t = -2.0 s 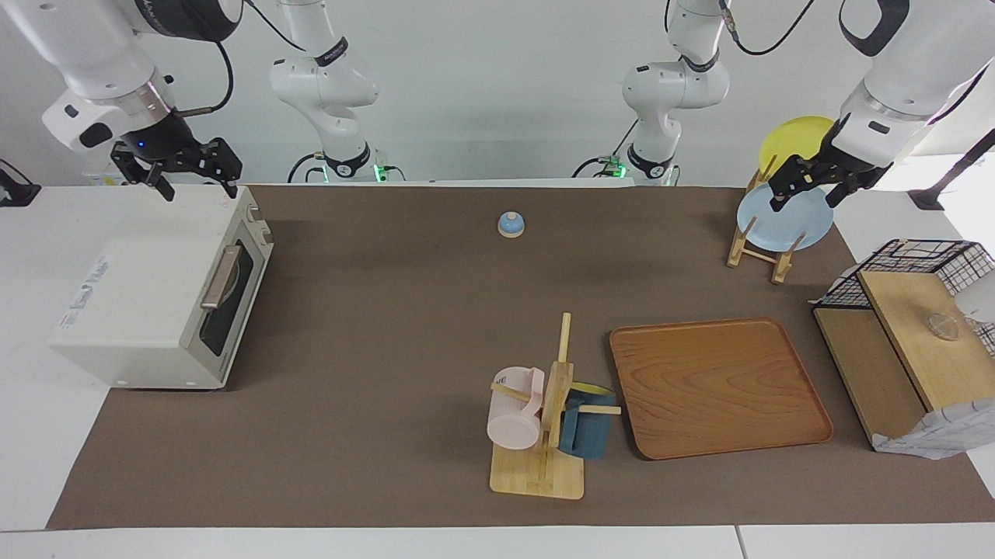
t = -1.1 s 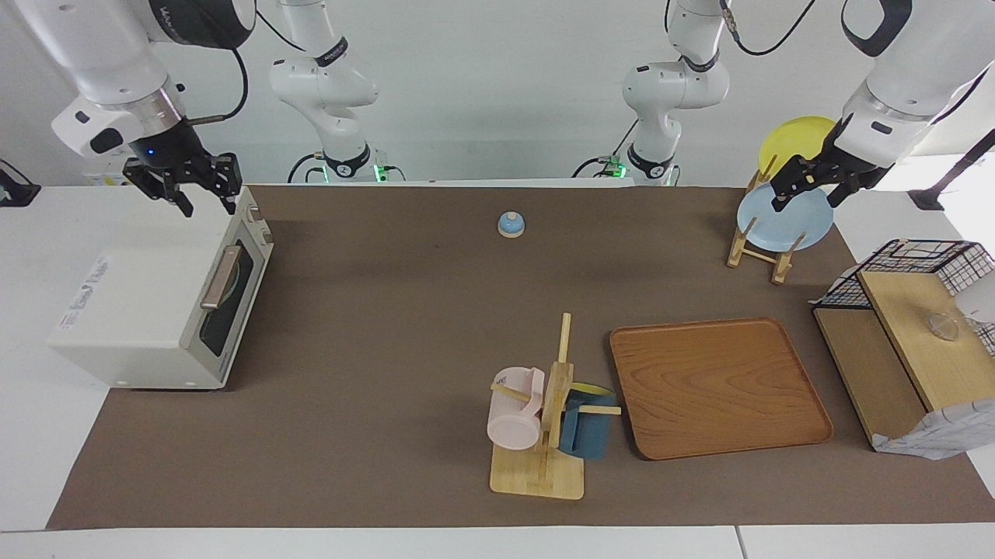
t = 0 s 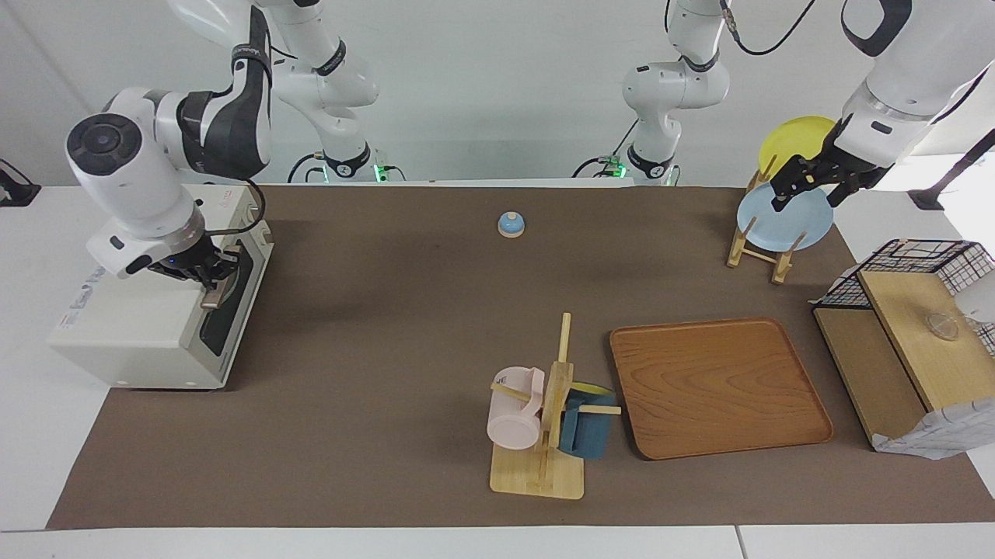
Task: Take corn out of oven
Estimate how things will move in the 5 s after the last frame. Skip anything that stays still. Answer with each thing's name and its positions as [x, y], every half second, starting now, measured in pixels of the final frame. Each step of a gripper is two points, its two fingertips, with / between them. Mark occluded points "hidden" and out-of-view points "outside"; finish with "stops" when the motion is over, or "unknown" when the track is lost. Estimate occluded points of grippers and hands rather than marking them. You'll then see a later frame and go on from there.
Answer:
oven door with glass window: [230, 298] [230, 298] [249, 304] [270, 313] [281, 321] stops
pale green plate: hidden hidden [213, 283] [220, 283] [230, 284] [235, 284] [236, 287] [236, 287] [236, 287] [235, 289] [339, 285]
yellow corn cob: hidden hidden hidden [227, 278] [232, 281] [236, 280] [238, 281] [237, 282] [236, 283] [233, 286] [336, 283]
robot's right gripper: [210, 285]/[211, 285] [218, 286]/[218, 286] [266, 299]/[266, 299] [306, 328]/[307, 328] [327, 347]/[328, 347] [336, 326]/[348, 326] [257, 291]/[282, 297] [267, 294]/[291, 299] [270, 295]/[293, 299] [275, 293]/[278, 294] [325, 284]/[326, 284]

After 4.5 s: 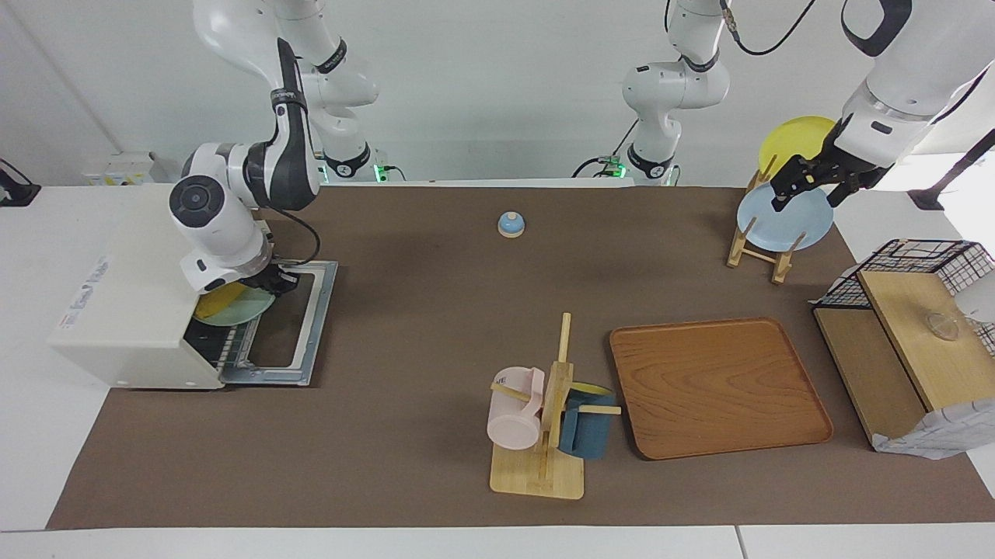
oven door with glass window: [281, 321] [281, 321] [281, 321] [281, 321] [281, 321] [281, 321] [281, 321] [281, 321] [274, 316] [249, 304] [236, 298]
pale green plate: [235, 289] [346, 285] [457, 281] [521, 301] stops
yellow corn cob: [233, 286] [343, 283] [452, 280] [522, 298] [524, 298] [524, 298] [524, 298] [524, 298] [524, 298] [526, 291] [545, 289]
robot's left gripper: [781, 206]/[832, 200] [774, 198]/[825, 193] [779, 198]/[829, 191] [769, 198]/[817, 189] [700, 227]/[737, 207] [591, 267]/[607, 235] [553, 299]/[539, 264] [548, 313]/[523, 283] [540, 314]/[517, 285] [534, 308]/[521, 290] [590, 303]/[586, 280]
robot's right gripper: [275, 293]/[278, 293] [334, 283]/[335, 283] [494, 284]/[495, 284] [563, 308]/[568, 310] [517, 308]/[539, 314] [383, 315]/[385, 315] [342, 317]/[343, 318] [327, 320]/[328, 320] [321, 317]/[322, 317] [277, 295]/[277, 295] [224, 279]/[231, 279]

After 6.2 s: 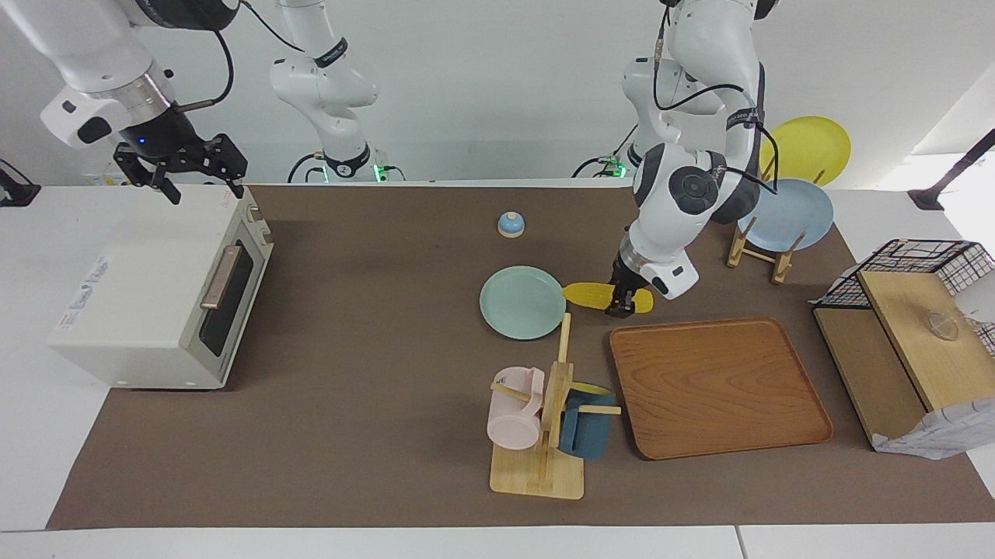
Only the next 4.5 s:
yellow corn cob: [608, 297] [650, 315] [669, 322] [679, 326] [682, 325] [698, 326] [722, 346] [729, 366] [726, 379] [726, 379]
robot's left gripper: [613, 313]/[613, 290] [652, 329]/[658, 306] [668, 337]/[683, 319] [668, 337]/[683, 319] [673, 340]/[690, 323] [700, 336]/[717, 320] [715, 352]/[738, 342] [722, 378]/[748, 373] [716, 376]/[758, 370] [735, 266]/[783, 259]

